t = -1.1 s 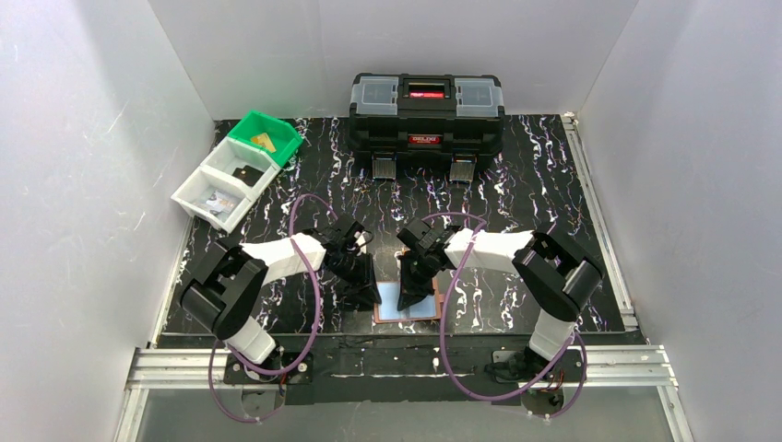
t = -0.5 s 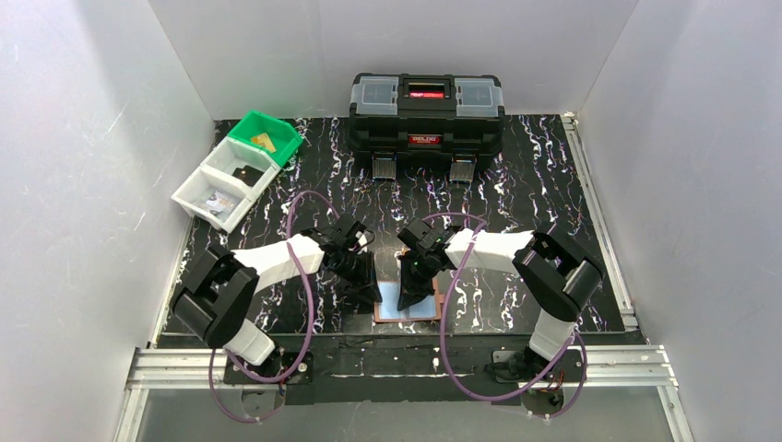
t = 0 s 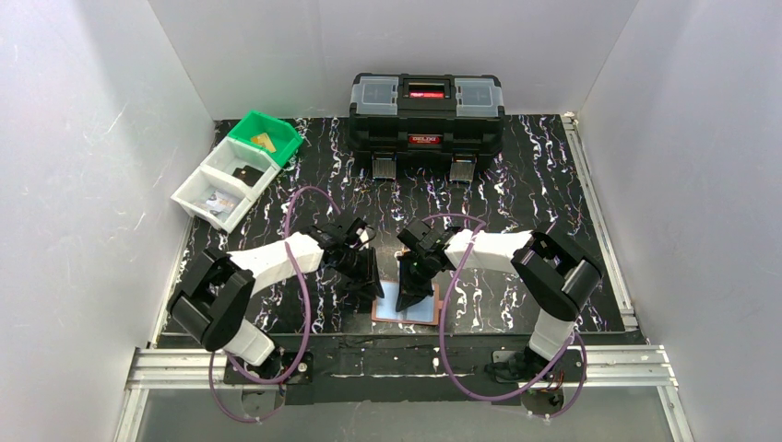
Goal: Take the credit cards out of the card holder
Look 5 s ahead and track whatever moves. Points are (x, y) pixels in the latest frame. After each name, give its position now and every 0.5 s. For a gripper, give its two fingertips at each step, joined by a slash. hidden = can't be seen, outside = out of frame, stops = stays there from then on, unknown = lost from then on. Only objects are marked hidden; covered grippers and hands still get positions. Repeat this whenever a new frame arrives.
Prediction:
brown card holder: (406, 303) (406, 303) (406, 303) (406, 303) (406, 303) (406, 303) (406, 303) (407, 302) (398, 298) (389, 295) (387, 297)
left gripper: (384, 297)/(375, 298) (386, 300)/(377, 300) (389, 301)/(380, 302) (388, 302)/(380, 303) (390, 302)/(382, 303) (387, 296)/(378, 297) (382, 290)/(372, 292) (382, 293)/(374, 296) (375, 290)/(368, 291) (367, 286)/(361, 285) (365, 287)/(360, 287)
right gripper: (396, 311)/(402, 309) (396, 311)/(402, 309) (396, 311)/(402, 309) (396, 311)/(402, 309) (396, 311)/(402, 309) (396, 311)/(402, 309) (396, 311)/(402, 309) (395, 310)/(401, 309) (393, 302)/(403, 302) (398, 295)/(411, 295) (410, 294)/(420, 294)

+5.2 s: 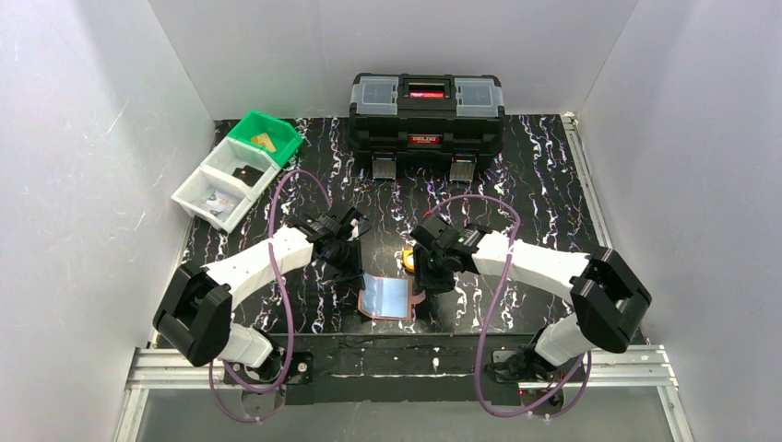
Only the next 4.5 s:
left gripper: (364, 288)/(359, 287) (368, 287)/(362, 286) (381, 287)/(369, 287) (402, 285)/(382, 289) (403, 285)/(388, 288) (397, 288)/(389, 288) (393, 286)/(385, 285) (380, 259)/(369, 259) (368, 232)/(353, 233) (357, 227)/(341, 228)
right gripper: (414, 294)/(424, 294) (415, 298)/(423, 297) (415, 300)/(422, 299) (414, 301)/(422, 300) (414, 301)/(421, 300) (411, 300)/(419, 299) (406, 294)/(414, 293) (409, 268)/(421, 269) (411, 241)/(428, 245) (435, 233)/(450, 239)

